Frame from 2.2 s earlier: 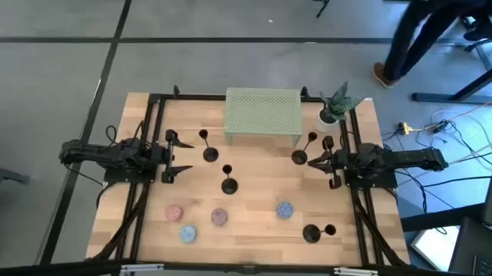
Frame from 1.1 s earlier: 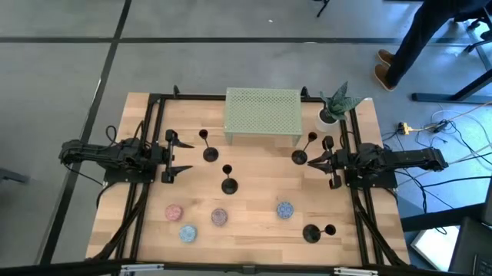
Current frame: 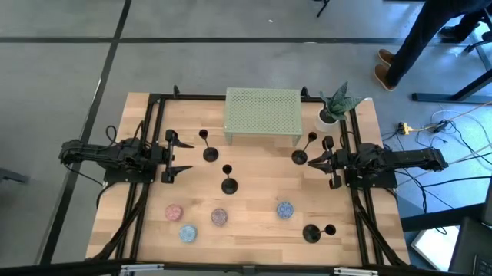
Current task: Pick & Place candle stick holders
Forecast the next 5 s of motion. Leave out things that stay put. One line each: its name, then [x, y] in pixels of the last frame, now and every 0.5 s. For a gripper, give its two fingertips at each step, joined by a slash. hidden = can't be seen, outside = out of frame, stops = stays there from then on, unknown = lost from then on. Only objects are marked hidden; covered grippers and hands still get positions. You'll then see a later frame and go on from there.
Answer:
robot's left gripper: [194, 148]/[193, 166] [194, 148]/[193, 166] [194, 148]/[193, 166] [195, 148]/[193, 166] [195, 149]/[192, 166] [195, 148]/[192, 165] [187, 139]/[184, 157] [190, 137]/[189, 155] stops
robot's right gripper: [308, 165]/[308, 163] [308, 165]/[308, 163] [308, 165]/[308, 163] [313, 158]/[313, 156] [318, 151]/[317, 148] [318, 152]/[318, 146] [317, 151]/[317, 145] [310, 155]/[310, 149] [311, 142]/[314, 133] [310, 142]/[315, 129] [308, 148]/[312, 136]

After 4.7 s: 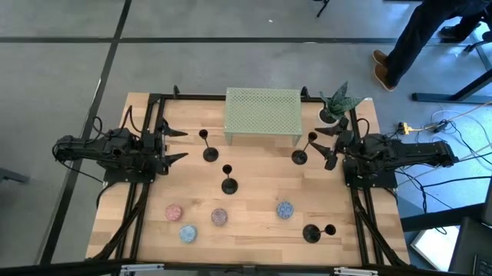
black candlestick holder: [304, 150] [304, 150] [304, 150] [304, 150] [304, 150] [304, 149] [303, 148] [302, 137] [301, 109] [294, 96] [289, 85]
robot's right gripper: [310, 143]/[315, 130] [306, 150]/[310, 138] [306, 148]/[309, 140] [307, 146]/[309, 140] [307, 146]/[309, 140] [306, 144]/[307, 140] [305, 142]/[306, 141] [316, 125]/[316, 125] [304, 98]/[305, 98] [297, 77]/[297, 76] [292, 73]/[293, 73]

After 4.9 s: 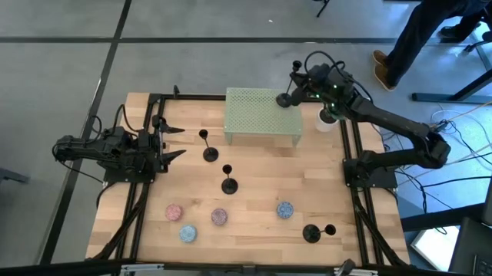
robot's right gripper: [291, 74]/[292, 74] [296, 70]/[297, 70] [295, 72]/[298, 70] [293, 73]/[299, 69] [298, 76]/[306, 69] [296, 127]/[298, 115] [320, 185]/[315, 175] [334, 208]/[329, 199] [330, 226]/[322, 218] [323, 238]/[314, 229] [315, 238]/[310, 233]

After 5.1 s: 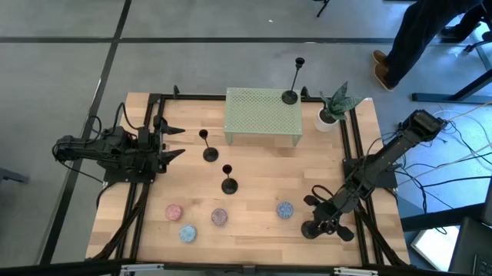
black candlestick holder: [317, 228] [309, 224] [301, 180] [307, 149] [306, 124] [295, 111] stops
robot's right gripper: [313, 236]/[311, 233] [299, 224]/[299, 224] [290, 177]/[290, 176] [311, 129]/[311, 129] [300, 116]/[300, 115] [288, 103]/[288, 103] [289, 100]/[289, 100] [288, 103]/[290, 99] [288, 104]/[293, 98] [294, 104]/[299, 95] [302, 119]/[306, 109]

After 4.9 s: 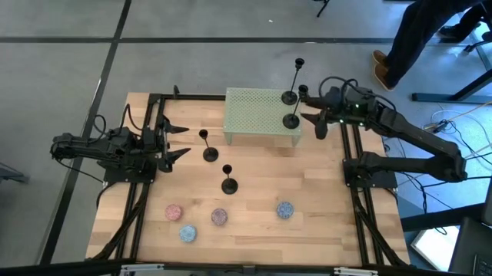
black candlestick holder: [229, 179] [229, 179] [229, 179] [229, 179] [229, 179] [229, 179] [233, 176] [237, 172] [246, 167] [251, 165] [251, 165]
robot's left gripper: [190, 130]/[191, 148] [191, 131]/[192, 149] [196, 136]/[196, 154] [196, 136]/[196, 155] [196, 136]/[196, 155] [196, 138]/[196, 156] [196, 138]/[196, 156] [195, 140]/[193, 159] [206, 146]/[203, 165] [236, 149]/[236, 169] [253, 156]/[253, 173]
robot's right gripper: [301, 115]/[305, 105] [304, 148]/[305, 139] [289, 187]/[286, 176] [258, 187]/[258, 175] [235, 181]/[237, 168] [226, 177]/[228, 167] [227, 171]/[227, 170] [231, 169]/[231, 168] [253, 162]/[253, 161] stops

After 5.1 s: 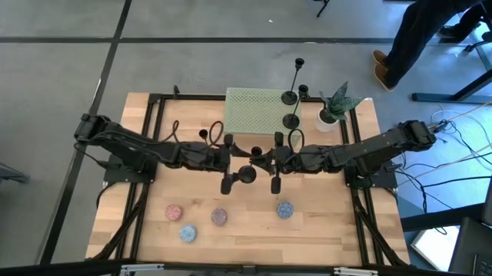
black candlestick holder: [251, 165] [251, 165] [251, 167] [251, 166] [250, 153] [256, 116] [262, 89] [265, 85] [269, 81] stops
robot's left gripper: [254, 157]/[254, 174] [255, 161]/[255, 168] [255, 164]/[255, 165] [255, 163]/[256, 164] [253, 151]/[253, 152] [261, 108]/[261, 109] [268, 79]/[268, 79] [273, 73]/[273, 74] [272, 77]/[272, 78] stops
robot's right gripper: [250, 161]/[250, 159] [250, 161]/[250, 159] [250, 165]/[250, 162] [251, 172]/[251, 161] [267, 182]/[267, 168] [269, 180]/[270, 167] [269, 180]/[271, 167] [274, 184]/[276, 172] [286, 182]/[289, 170] [288, 177]/[291, 165] [288, 177]/[291, 165]

